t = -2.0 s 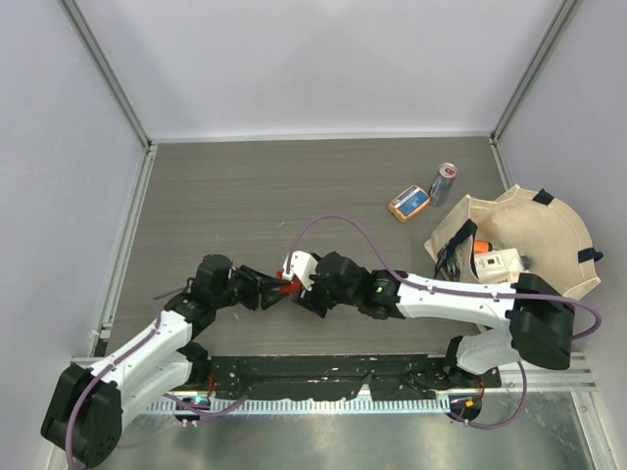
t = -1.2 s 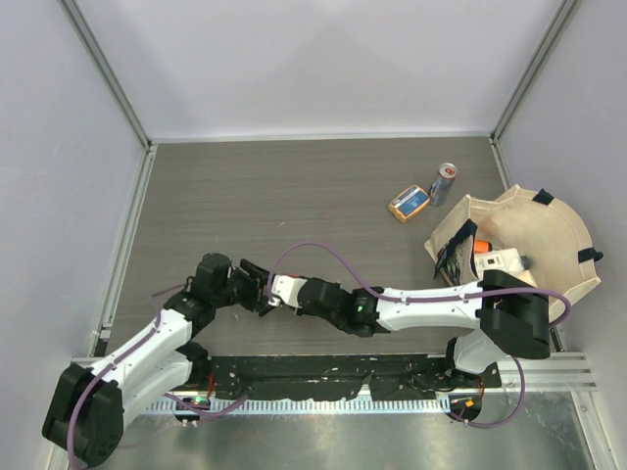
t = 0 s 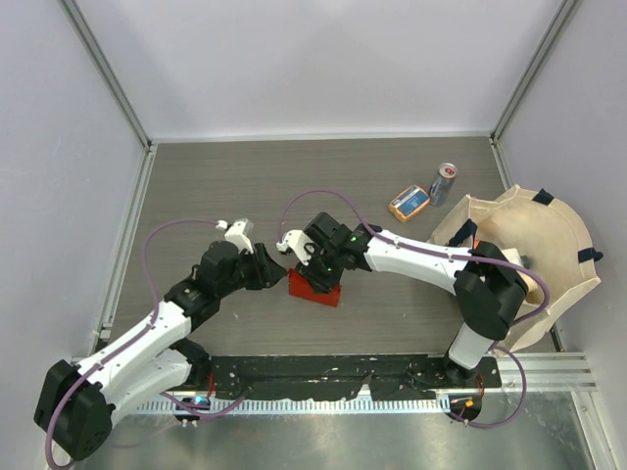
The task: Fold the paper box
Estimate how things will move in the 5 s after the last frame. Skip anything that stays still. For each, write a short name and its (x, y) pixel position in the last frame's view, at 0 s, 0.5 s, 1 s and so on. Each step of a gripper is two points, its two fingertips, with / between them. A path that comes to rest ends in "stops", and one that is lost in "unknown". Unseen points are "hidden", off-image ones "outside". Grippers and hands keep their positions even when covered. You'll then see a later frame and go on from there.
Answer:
robot's left gripper: (275, 271)/(285, 270) (282, 271)/(290, 272) (284, 270)/(290, 271) (288, 270)/(291, 271) (293, 270)/(293, 271) (294, 270)/(294, 270) (293, 271)/(293, 271) (290, 271)/(291, 271) (289, 273)/(289, 273) stops
robot's right gripper: (316, 292)/(319, 284) (316, 293)/(319, 285) (316, 293)/(319, 285) (316, 293)/(319, 285) (317, 292)/(320, 284) (317, 292)/(321, 284) (318, 291)/(321, 283) (317, 288)/(320, 280) (316, 289)/(319, 279) (321, 293)/(335, 276) (336, 282)/(346, 278)

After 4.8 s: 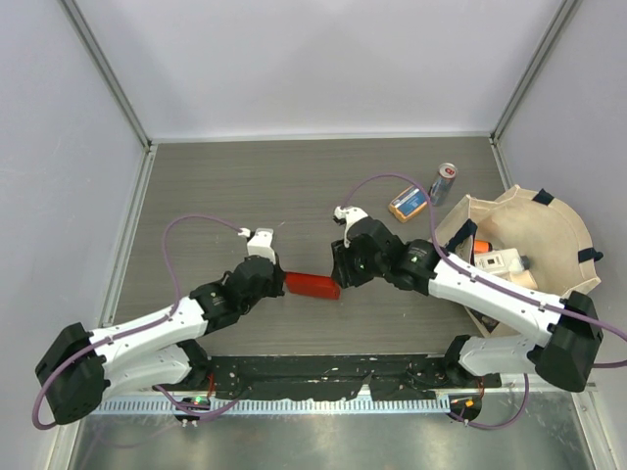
robot's right gripper: (333, 278)/(343, 273) (335, 284)/(344, 281) (335, 282)/(339, 281) (335, 279)/(335, 279) (332, 283)/(332, 283) (333, 281)/(333, 281) (342, 281)/(342, 281) (340, 284)/(342, 284) (336, 281)/(354, 289) (332, 272)/(341, 293) (329, 276)/(335, 291)

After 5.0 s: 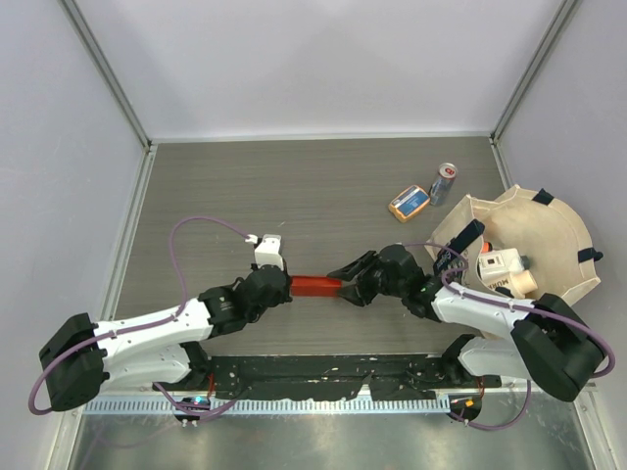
red paper box: (315, 286) (315, 285) (315, 284) (315, 283) (315, 283) (315, 283) (315, 283) (316, 282) (314, 293) (314, 299) (303, 295)
robot's left gripper: (290, 278)/(291, 278) (285, 281)/(298, 282) (271, 286)/(294, 280) (283, 286)/(294, 277) (288, 284)/(292, 280) (288, 283)/(292, 280) (288, 283)/(292, 280) (289, 284)/(292, 281) (280, 298)/(291, 294) (285, 278)/(308, 280) (282, 304)/(300, 302)
robot's right gripper: (329, 276)/(335, 290) (329, 277)/(332, 287) (328, 278)/(331, 285) (329, 279)/(331, 284) (330, 278)/(331, 282) (333, 278)/(344, 282) (336, 278)/(343, 280) (343, 288)/(344, 288) (349, 288)/(356, 288) (348, 274)/(360, 273) (330, 308)/(341, 308)

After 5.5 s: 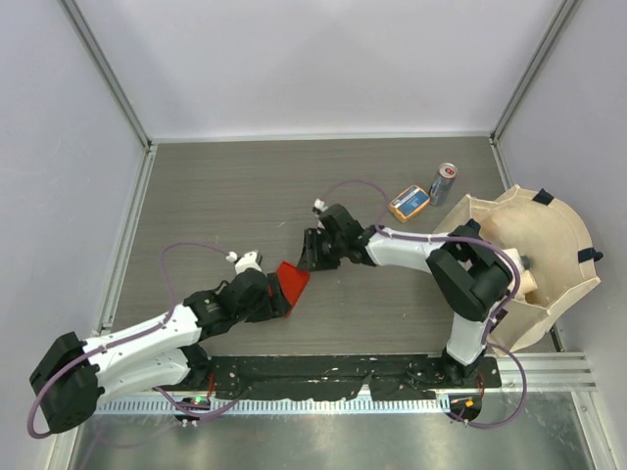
red paper box: (288, 288) (284, 291) (280, 296) (270, 294) (245, 289) (221, 284) (196, 305) (183, 322) (180, 327) (178, 330) (177, 331)
robot's left gripper: (269, 309)/(289, 305) (272, 283)/(298, 285) (282, 281)/(304, 293) (280, 280)/(297, 291) (264, 268)/(280, 271) (222, 270)/(231, 264) (177, 303)/(181, 294) (171, 318)/(173, 308) (169, 323)/(170, 313) (167, 329)/(169, 314) (155, 310)/(158, 276)
robot's right gripper: (299, 270)/(310, 269) (343, 257)/(361, 255) (360, 271)/(378, 269) (357, 273)/(375, 271) (357, 277)/(375, 275) (356, 279)/(374, 277) stops

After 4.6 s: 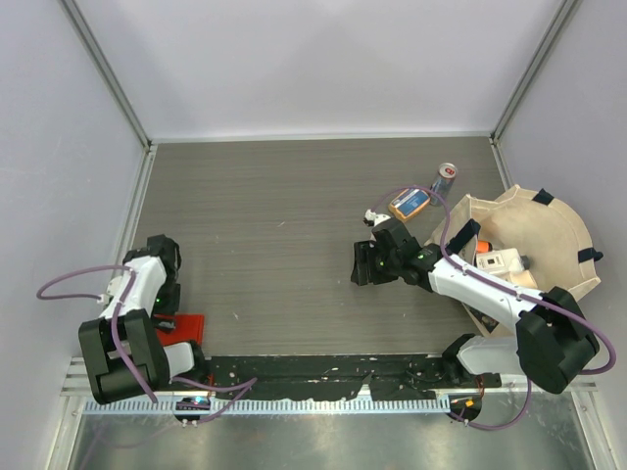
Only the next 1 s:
robot's left gripper: (167, 332)/(170, 310) (156, 286)/(162, 251) (238, 186)/(266, 181)
robot's right gripper: (353, 279)/(370, 276) (353, 278)/(370, 275) (386, 220)/(413, 216)

